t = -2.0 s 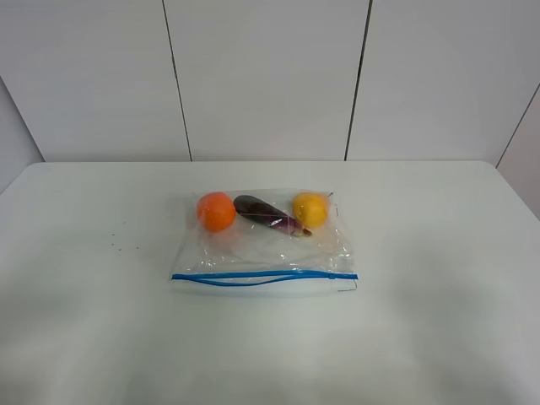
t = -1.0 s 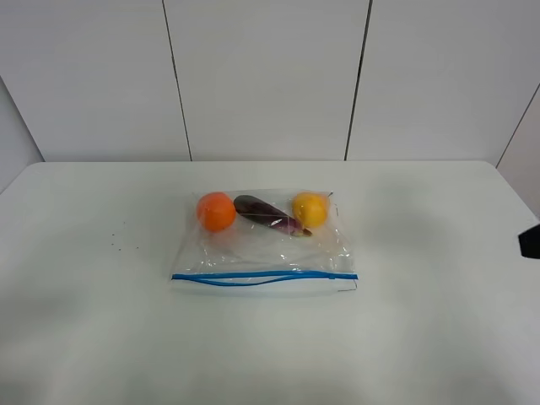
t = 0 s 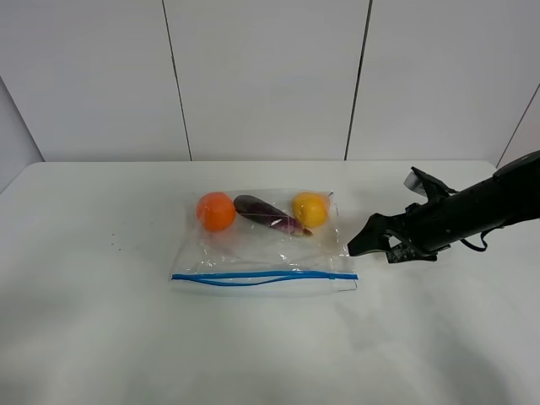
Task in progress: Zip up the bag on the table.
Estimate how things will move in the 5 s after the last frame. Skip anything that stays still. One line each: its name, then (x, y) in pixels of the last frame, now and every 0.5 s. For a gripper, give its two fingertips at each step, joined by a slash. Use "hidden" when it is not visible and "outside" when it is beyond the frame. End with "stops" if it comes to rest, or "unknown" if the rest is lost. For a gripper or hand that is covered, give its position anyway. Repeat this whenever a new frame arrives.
clear zip bag with blue zipper, holding produce: (264, 239) (264, 239) (264, 239) (264, 239) (263, 237) (261, 236) (258, 232) (253, 219) (253, 213) (251, 208) (251, 208)
right gripper: (349, 254)/(389, 261) (332, 257)/(364, 266) (328, 252)/(357, 262) (321, 258)/(344, 269) (325, 263)/(337, 269) (329, 267)/(332, 270) (325, 261)/(327, 264) (319, 242)/(320, 247) (318, 233)/(320, 238) (319, 222)/(320, 228) (319, 222)/(320, 228)

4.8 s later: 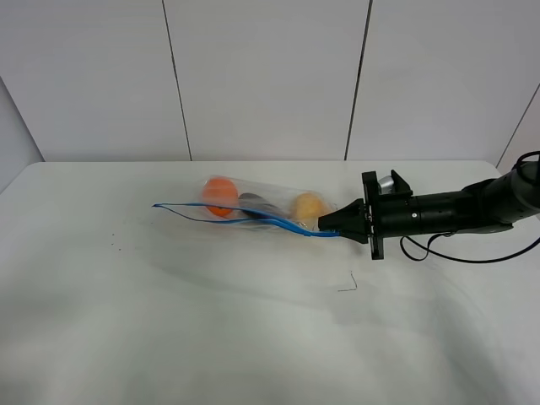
left gripper: outside outside outside outside (135, 35)/(157, 108) (227, 134)/(233, 198) (304, 203)/(298, 260) (311, 207)/(306, 258) (313, 213)/(313, 246) (314, 219)/(314, 239) (314, 223)/(314, 235)

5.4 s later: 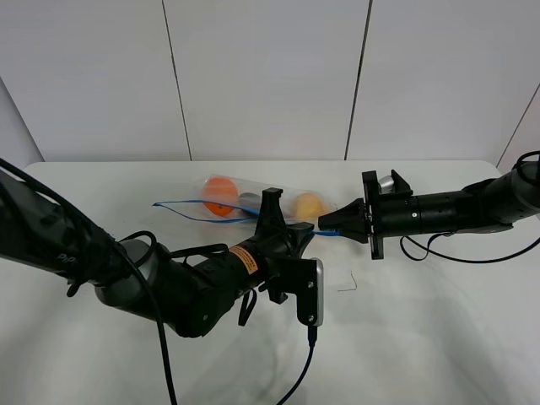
left gripper: (314, 225)/(314, 233) (313, 225)/(313, 232) (298, 215)/(298, 222) (254, 215)/(254, 222) (205, 208)/(206, 215) (165, 201)/(166, 207) (155, 199)/(156, 214) (142, 201)/(150, 225) (133, 206)/(151, 224) (129, 208)/(149, 222) (129, 220)/(149, 230)

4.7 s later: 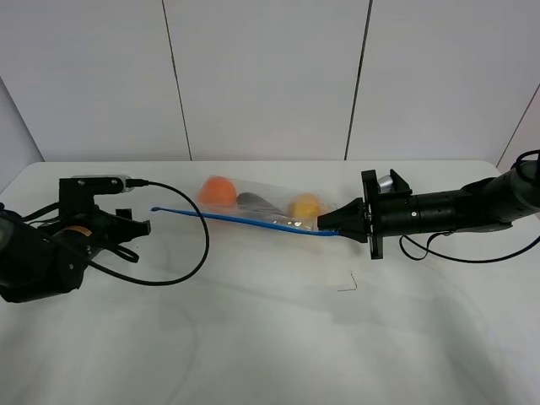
clear zip bag with blue zipper, holding produce: (252, 207) (252, 207) (252, 207) (252, 207) (252, 207) (252, 207) (252, 207) (252, 207) (252, 208) (252, 208) (252, 231)
left gripper: (131, 211)/(150, 226) (128, 225)/(149, 232) (93, 239)/(131, 237) (50, 252)/(102, 248) (20, 296)/(65, 294) (0, 369)/(25, 368) outside outside outside outside outside
right gripper: (318, 221)/(319, 227) (318, 221)/(319, 227) (318, 221)/(319, 227) (318, 221)/(319, 227) (318, 221)/(319, 227) (318, 221)/(319, 227) (318, 221)/(319, 227) (318, 222)/(319, 228) (318, 222)/(319, 228) (318, 223)/(319, 229) (319, 220)/(335, 253)

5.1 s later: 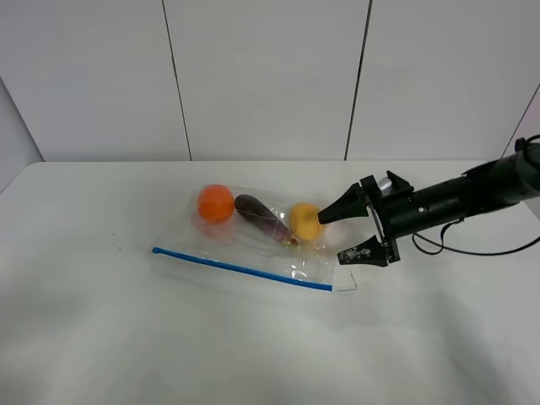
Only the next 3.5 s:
right gripper: (319, 219)/(339, 259) (390, 225)/(442, 223) (426, 252)/(487, 248) (473, 300)/(525, 298) (504, 339)/(538, 342) outside outside outside

